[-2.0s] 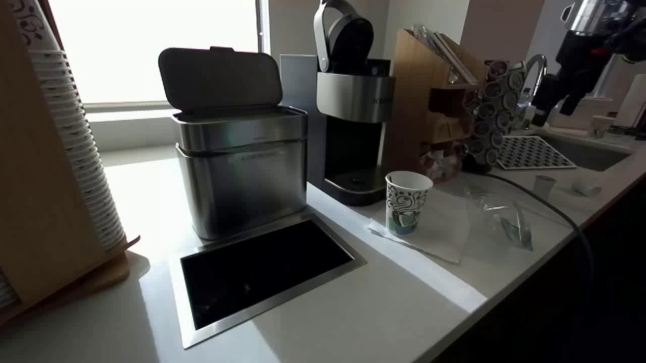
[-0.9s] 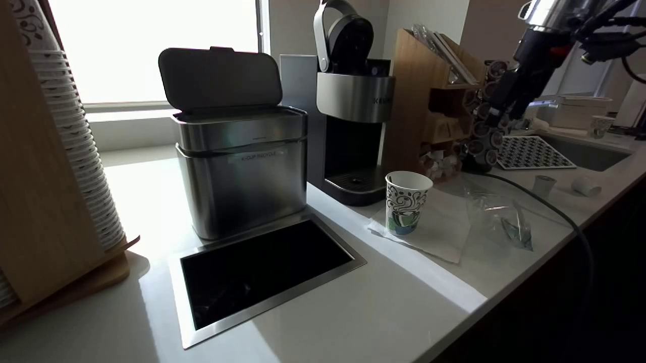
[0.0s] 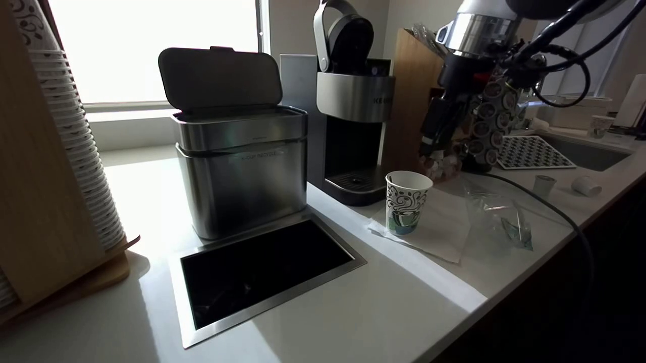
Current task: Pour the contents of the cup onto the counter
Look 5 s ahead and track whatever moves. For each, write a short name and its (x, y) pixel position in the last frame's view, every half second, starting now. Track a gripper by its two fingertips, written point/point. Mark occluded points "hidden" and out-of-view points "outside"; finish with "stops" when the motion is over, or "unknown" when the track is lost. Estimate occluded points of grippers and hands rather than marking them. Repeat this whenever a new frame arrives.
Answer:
gripper: (442, 143)/(425, 155) (431, 152)/(410, 164) (429, 153)/(408, 164) (425, 154)/(401, 167) (417, 164)/(397, 174) (406, 167)/(385, 175) (403, 167)/(379, 176) (393, 176)/(385, 179) (390, 176)/(384, 178) (399, 170)/(376, 178) (403, 159)/(376, 169)

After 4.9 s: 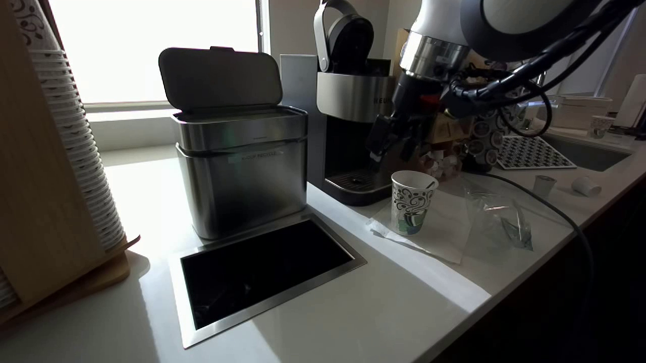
patterned paper cup: (412, 202) (412, 202) (412, 202) (412, 202) (412, 202) (409, 199) (396, 191) (387, 180) (401, 179) (407, 176) (408, 176)
gripper: (402, 160)/(375, 171) (410, 151)/(384, 161) (422, 152)/(396, 164) (439, 158)/(414, 169) (430, 169)/(407, 178) (418, 182)/(409, 186) (405, 176)/(404, 176) (389, 164)/(388, 164) (402, 157)/(402, 158) stops

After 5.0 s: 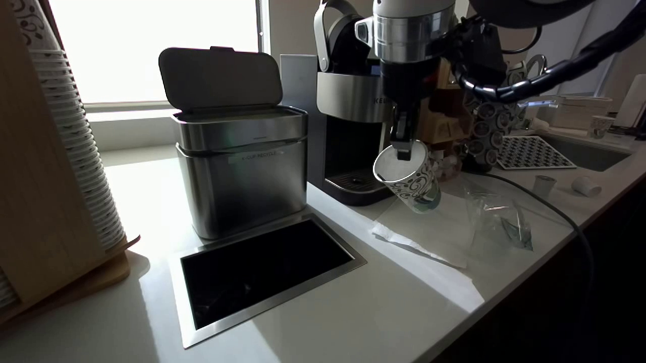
patterned paper cup: (408, 176) (418, 176) (420, 171) (413, 170) (415, 160) (421, 149) (424, 140) (421, 134) (418, 128) (408, 123) (399, 116)
gripper: (404, 155)/(404, 157) (412, 158)/(412, 160) (409, 155)/(409, 156) (397, 158)/(397, 159) (400, 144)/(400, 146) (404, 133)/(404, 134) (405, 124)/(405, 125) (399, 119)/(400, 120) (392, 115)/(393, 116) (382, 112)/(383, 113) (372, 107)/(373, 108)

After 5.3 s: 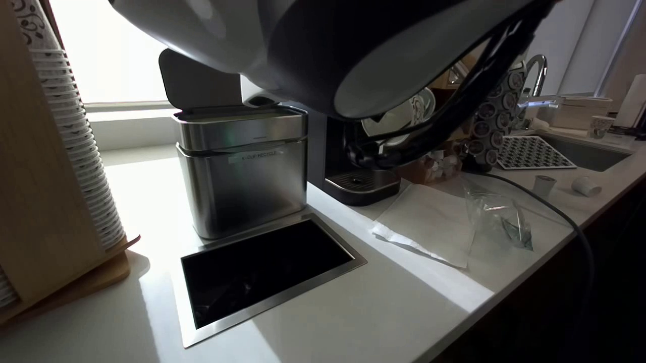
patterned paper cup: (395, 112) (389, 105) (382, 96) hidden hidden hidden hidden hidden hidden hidden hidden
gripper: (374, 103)/(375, 104) (368, 98)/(370, 99) (357, 81)/(358, 82) (352, 68)/(354, 69) (350, 55)/(352, 56) (357, 45)/(358, 46) (400, 25)/(402, 26) (450, 27)/(452, 28) (463, 42)/(465, 44) (462, 58)/(463, 60) (457, 56)/(458, 58)

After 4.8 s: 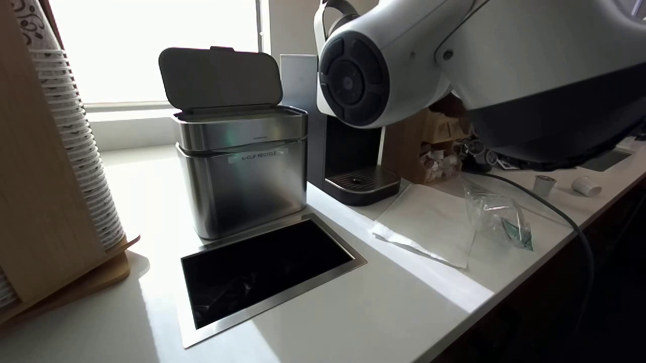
gripper: (458, 56)/(459, 58) (456, 54)/(457, 55) (449, 43)/(450, 44) (443, 31)/(445, 31) (451, 7)/(453, 8) outside outside outside (495, 3)/(497, 4) (506, 22)/(507, 23) (481, 56)/(481, 58)

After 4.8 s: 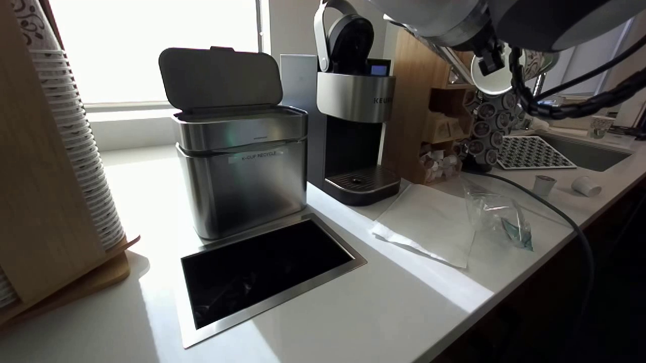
patterned paper cup: (509, 67) (464, 93) (417, 110) (401, 127) (399, 142) (398, 157) (398, 172) (402, 178) (406, 183) (410, 189) (420, 203)
gripper: (494, 43)/(495, 45) (457, 71)/(457, 73) (416, 89)/(415, 90) (403, 105)/(402, 107) (408, 121)/(407, 122) (401, 138)/(400, 139) (405, 156)/(404, 156) (407, 163)/(406, 163) (410, 168)/(409, 169) (414, 174)/(413, 175) (423, 187)/(422, 187)

